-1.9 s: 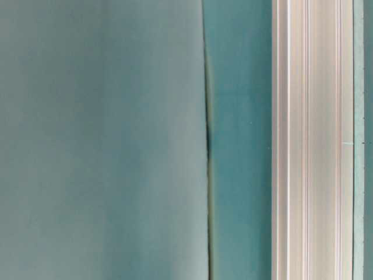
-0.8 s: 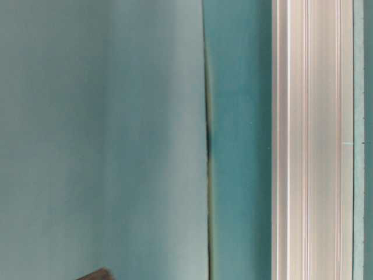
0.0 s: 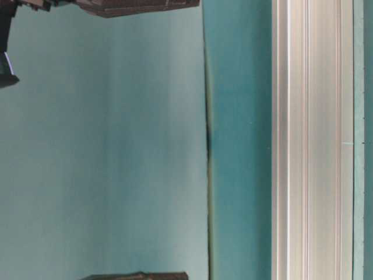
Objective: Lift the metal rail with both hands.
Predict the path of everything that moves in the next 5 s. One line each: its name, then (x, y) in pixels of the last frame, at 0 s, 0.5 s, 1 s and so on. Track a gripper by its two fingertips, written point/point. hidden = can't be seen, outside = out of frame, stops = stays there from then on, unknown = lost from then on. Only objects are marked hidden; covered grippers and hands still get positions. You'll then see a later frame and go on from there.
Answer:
silver metal rail: (313, 142) (313, 142) (313, 142) (313, 142) (313, 142) (313, 142) (313, 142) (313, 142) (300, 142) (241, 143) (158, 139)
left gripper: (195, 279)/(186, 279) (204, 279)/(195, 279) (238, 279)/(217, 275) (297, 277)/(264, 257) (328, 272)/(285, 253) (353, 272)/(306, 253) (350, 268)/(313, 255) (348, 264)/(320, 256) (333, 265)/(308, 258) (269, 271)/(248, 261) (189, 271)/(172, 260)
right gripper: (199, 0)/(192, 2) (213, 5)/(205, 14) (246, 5)/(222, 25) (278, 0)/(250, 19) (310, 0)/(276, 21) (342, 0)/(302, 20) (343, 0)/(310, 16) (344, 1)/(318, 12) (331, 0)/(306, 11) (266, 0)/(246, 8) (195, 0)/(180, 0)

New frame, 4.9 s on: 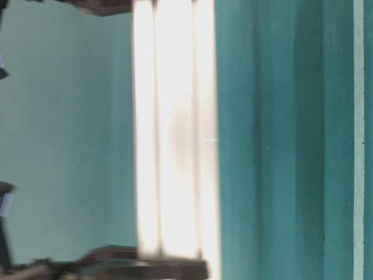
silver metal rail: (177, 140) (99, 137) (21, 135) hidden hidden hidden hidden hidden hidden (187, 146) (235, 147)
left gripper: (207, 271)/(189, 260) (129, 272)/(116, 261) (52, 273)/(42, 263) outside outside outside outside outside outside (219, 274)/(201, 263) (268, 272)/(248, 262)
right gripper: (195, 0)/(180, 0) outside outside outside outside outside outside outside outside (207, 2)/(190, 16) (258, 7)/(238, 22)

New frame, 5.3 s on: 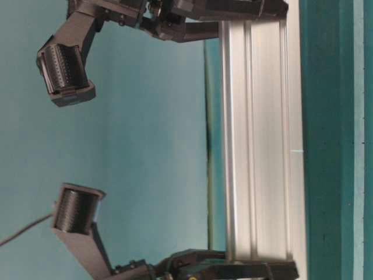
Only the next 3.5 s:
silver metal rail: (263, 148) (279, 146) (295, 144) (306, 141) (309, 141) stops
left gripper: (297, 271)/(275, 262) (310, 266)/(288, 258) (323, 262)/(300, 255) (338, 255)/(315, 250) (342, 255)/(318, 249) (342, 257)/(318, 249) (342, 258)/(313, 248) (339, 258)/(289, 245)
right gripper: (287, 10)/(267, 26) (308, 10)/(286, 25) (328, 10)/(305, 25) (336, 6)/(313, 21) (338, 6)/(314, 21) (339, 8)/(315, 22) (342, 8)/(315, 21) (350, 2)/(311, 14)

